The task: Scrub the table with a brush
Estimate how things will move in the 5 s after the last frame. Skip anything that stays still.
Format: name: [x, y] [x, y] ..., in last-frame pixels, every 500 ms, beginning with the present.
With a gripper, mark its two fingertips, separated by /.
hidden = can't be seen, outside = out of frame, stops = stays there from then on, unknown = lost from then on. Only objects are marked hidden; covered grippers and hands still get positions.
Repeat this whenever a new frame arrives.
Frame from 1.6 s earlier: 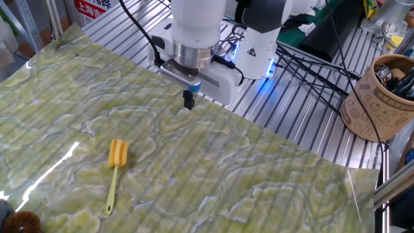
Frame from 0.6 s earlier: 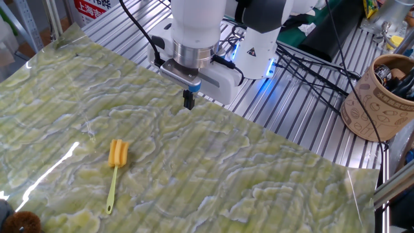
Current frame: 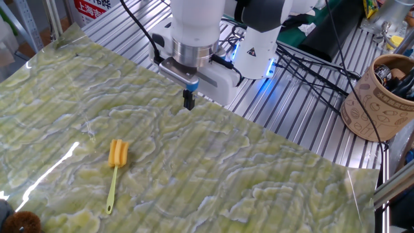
gripper: [188, 107]/[188, 107] [187, 109]/[187, 109] [186, 110]/[186, 110] [168, 121]/[168, 121] [161, 126]/[161, 126] [153, 130]/[153, 130] [154, 130]/[154, 130] [154, 129]/[154, 129] [152, 130]/[152, 130] [137, 138]/[137, 138] [120, 147]/[120, 147]

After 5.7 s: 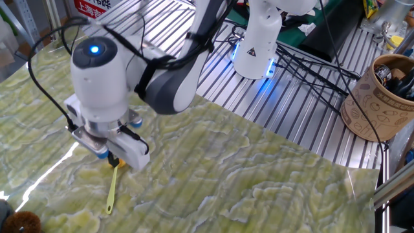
gripper: [115, 162]/[115, 162] [111, 168]/[111, 168] [111, 172]/[111, 172] [111, 173]/[111, 173] [111, 173]/[111, 173] [112, 172]/[112, 172] [113, 172]/[113, 172] [111, 178]/[111, 178] stops

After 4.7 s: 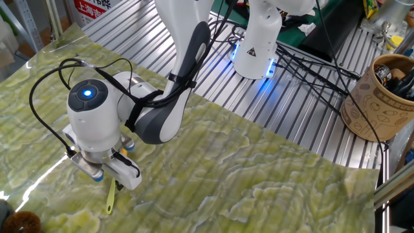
yellow sponge brush with green handle: [115, 173] [115, 173] [115, 173] [114, 173] [114, 173] [114, 173] [119, 176] [120, 177] [122, 175] [125, 173] [127, 173]
gripper: [111, 180]/[111, 180] [111, 180]/[111, 180] [102, 176]/[124, 193] [101, 179]/[123, 196] [102, 178]/[124, 195] [102, 178]/[124, 195] [102, 178]/[124, 195] [102, 178]/[124, 195] [117, 181]/[118, 182] stops

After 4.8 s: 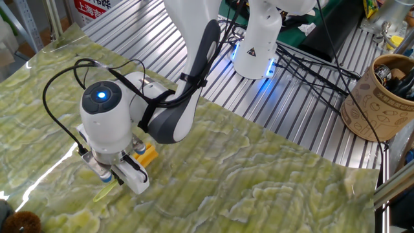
yellow sponge brush with green handle: [127, 172] [128, 174] [129, 175] [137, 178] [146, 182] [153, 186] [154, 192] [153, 195] [147, 197] [143, 197] [139, 194]
gripper: [120, 180]/[121, 181] [120, 182]/[121, 183] [122, 182]/[123, 183] [133, 181]/[134, 182] [139, 184]/[140, 185] [146, 193]/[146, 194] [144, 199]/[145, 200] [143, 201]/[143, 202] [136, 204]/[137, 206] [133, 203]/[134, 205] [132, 202]/[133, 204]

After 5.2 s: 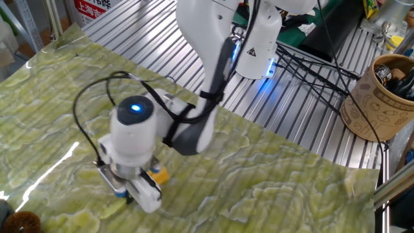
yellow sponge brush with green handle: [136, 192] [119, 180] [106, 169] [104, 172] [116, 180] [133, 189] [147, 193] [151, 193] [160, 191] [164, 190] [159, 189]
gripper: [126, 198]/[127, 200] [110, 187]/[111, 188] [94, 175]/[95, 176] [93, 177]/[95, 178] [106, 185]/[107, 186] [126, 193]/[127, 194] [138, 197]/[138, 198] [141, 197]/[141, 198] [155, 197]/[156, 198] [157, 196]/[157, 197] [149, 196]/[150, 197]

